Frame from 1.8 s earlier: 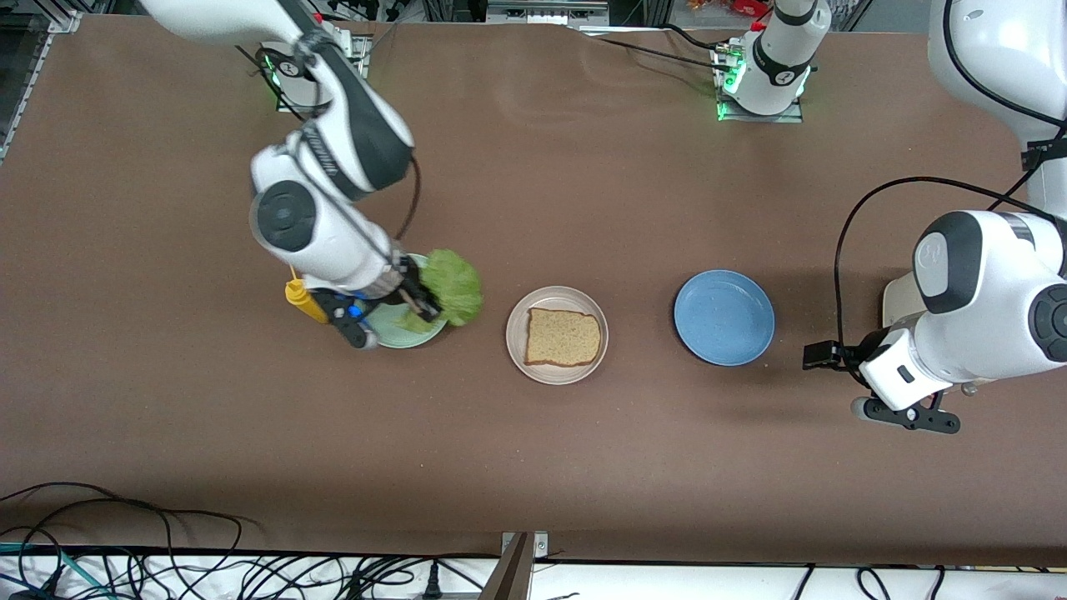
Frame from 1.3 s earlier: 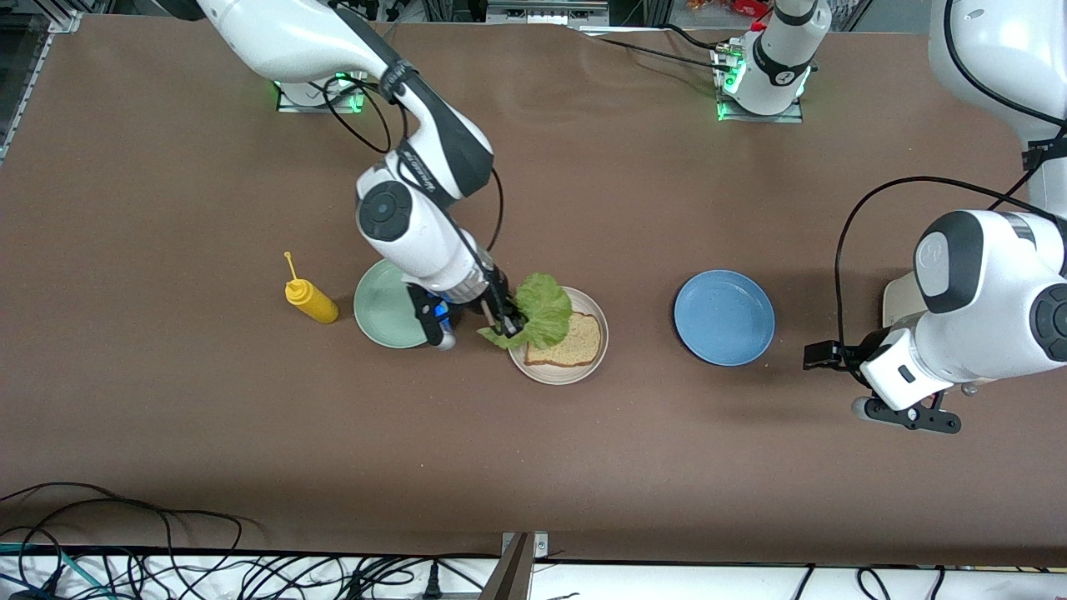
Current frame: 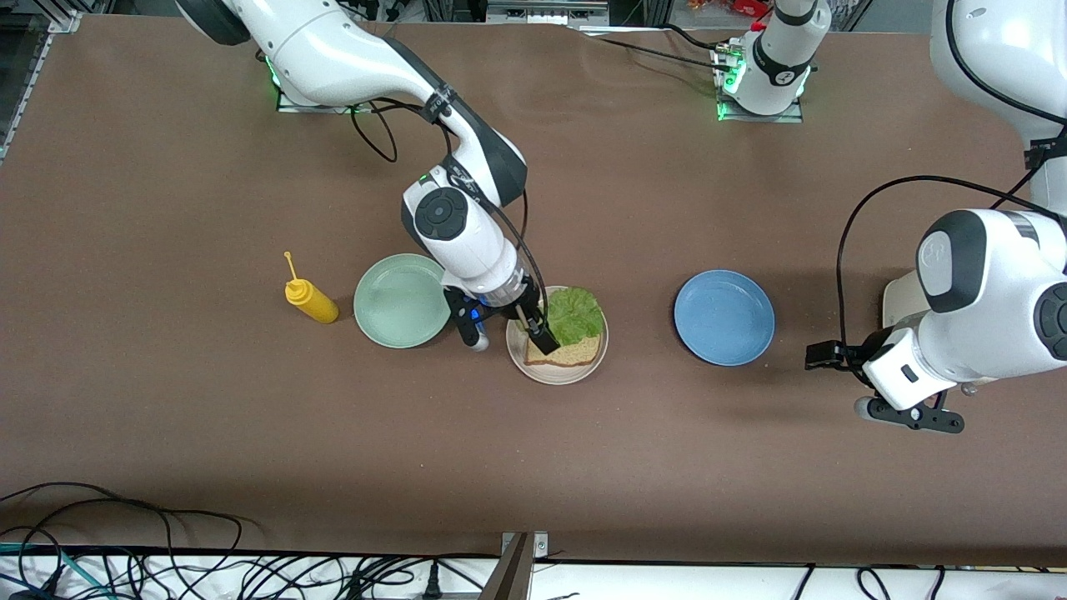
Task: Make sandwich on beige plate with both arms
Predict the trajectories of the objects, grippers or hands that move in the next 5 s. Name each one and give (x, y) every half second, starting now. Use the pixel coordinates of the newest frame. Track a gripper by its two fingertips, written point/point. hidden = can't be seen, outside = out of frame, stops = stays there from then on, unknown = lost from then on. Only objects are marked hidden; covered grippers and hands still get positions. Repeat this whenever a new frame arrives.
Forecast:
robot's left gripper: (809, 363)/(861, 373) (809, 363)/(861, 373) (808, 362)/(861, 373) (809, 362)/(862, 373) (827, 362)/(883, 373) (879, 344)/(938, 351) (938, 330)/(1001, 341) (964, 320)/(1025, 330) (989, 313)/(1049, 323) (986, 311)/(1044, 322) (978, 310)/(1021, 319)
robot's right gripper: (533, 309)/(553, 347) (490, 293)/(516, 331) (409, 278)/(447, 313) (311, 265)/(362, 290) (220, 247)/(280, 255) (155, 251)/(207, 234) (171, 268)/(205, 234) (222, 296)/(237, 252) (258, 312)/(266, 266) (285, 320)/(291, 276) (301, 327)/(306, 282)

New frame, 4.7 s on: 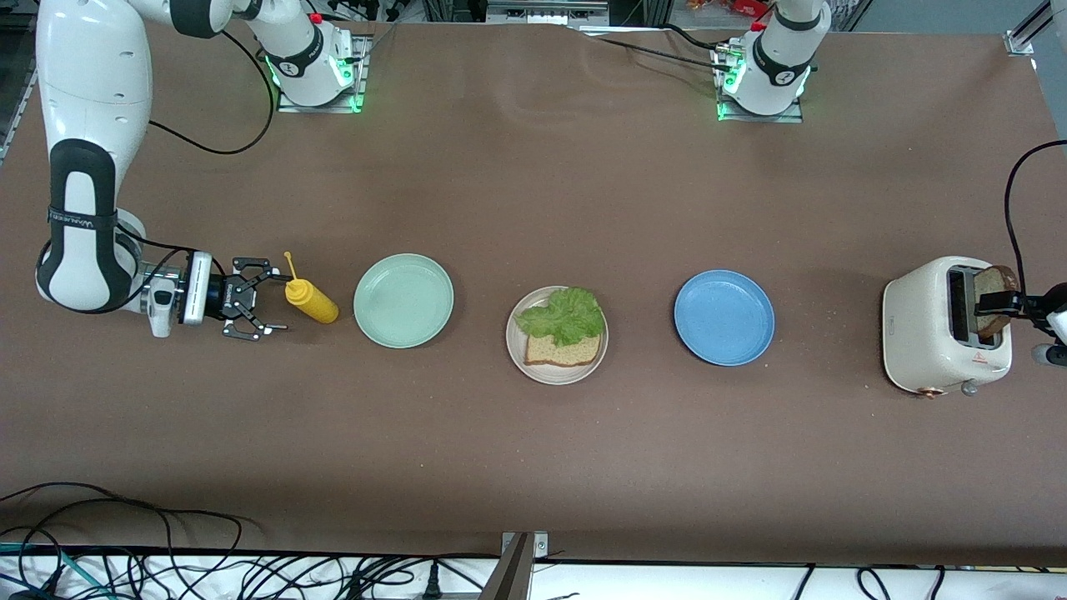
yellow mustard bottle: (310, 298) (310, 298) (311, 301) (314, 307) (333, 305) (359, 294) (387, 281) (413, 270) (439, 266) (448, 267) (400, 277)
toasted bread slice: (990, 302) (990, 302) (998, 303) (1014, 305) (1023, 305) (1017, 304) (1010, 303) (1000, 301) (985, 301) (972, 299) (946, 298)
robot's left gripper: (978, 309)/(1034, 320) (986, 312)/(1008, 318) (1003, 314)/(1012, 316) (1032, 318)/(1039, 320) (1040, 310)/(1047, 313) (1039, 311)/(1046, 314) (1031, 309)/(1039, 312) (1009, 305)/(1016, 308) (997, 303)/(1004, 307) (987, 302)/(994, 306) (970, 300)/(976, 304)
robot's right gripper: (288, 325)/(293, 280) (310, 325)/(313, 281) (318, 314)/(319, 292) (323, 313)/(323, 306) (334, 306)/(335, 305) (368, 292)/(368, 291) (390, 282)/(390, 281) (419, 275)/(419, 274) (458, 267)/(458, 266) (451, 271)/(451, 270) (416, 286)/(417, 285)

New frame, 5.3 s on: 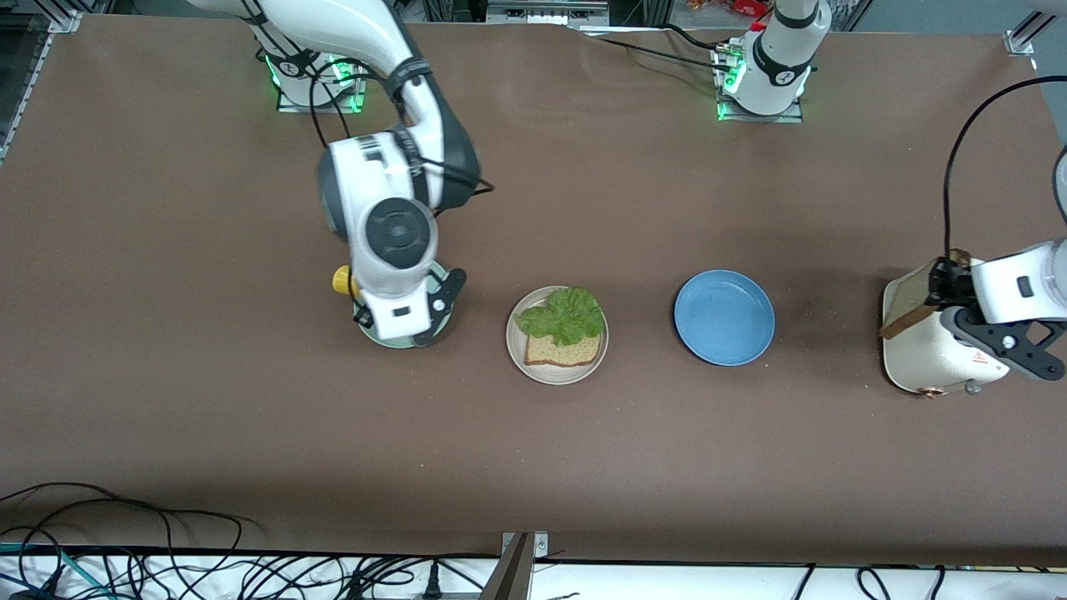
yellow mustard bottle: (357, 283) hidden (297, 318) (304, 314) (309, 307) (313, 301) stops
toasted bread slice: (922, 297) (810, 282) (693, 266) (596, 284) (567, 297) (550, 309) (547, 312) (549, 316) stops
robot's left gripper: (929, 299)/(935, 302) (829, 294)/(834, 297) (700, 281)/(705, 281) (607, 298)/(611, 297) (571, 321)/(575, 320) (561, 324)/(564, 323) (559, 325)/(562, 324) (557, 331)/(561, 330) (557, 343)/(580, 337) (587, 365)/(618, 356) (652, 378)/(694, 377)
robot's right gripper: (379, 300)/(380, 299) (325, 316)/(326, 314) (299, 320)/(299, 318) (311, 317)/(311, 315) (319, 306)/(319, 304) (319, 303)/(318, 293) (302, 316)/(301, 274) (239, 308)/(239, 263) (180, 296)/(187, 249) (159, 276)/(187, 233) (135, 246)/(190, 218)

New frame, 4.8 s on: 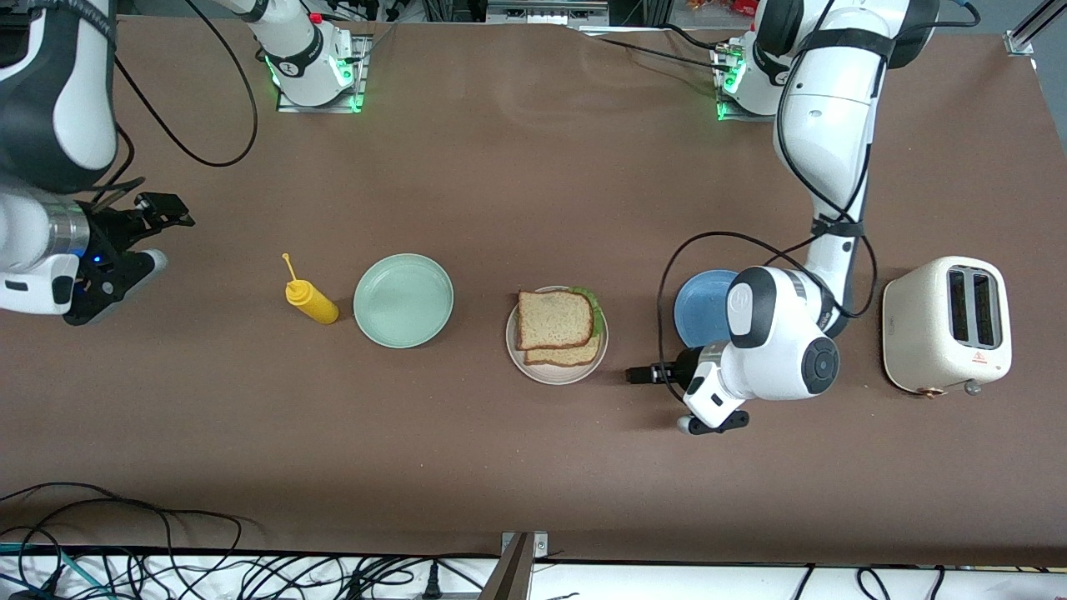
robot's left gripper: (629, 374)/(667, 371) (690, 380)/(736, 380) (726, 379)/(776, 379) (768, 360)/(820, 359) (804, 310)/(860, 313) (823, 295)/(882, 298) (842, 289)/(903, 293) (865, 263)/(930, 268) (867, 242)/(933, 245) stops
robot's right gripper: (141, 256)/(188, 220) (137, 225)/(199, 212) (52, 179)/(122, 175) (73, 192)/(138, 187) (67, 208)/(135, 203) stops

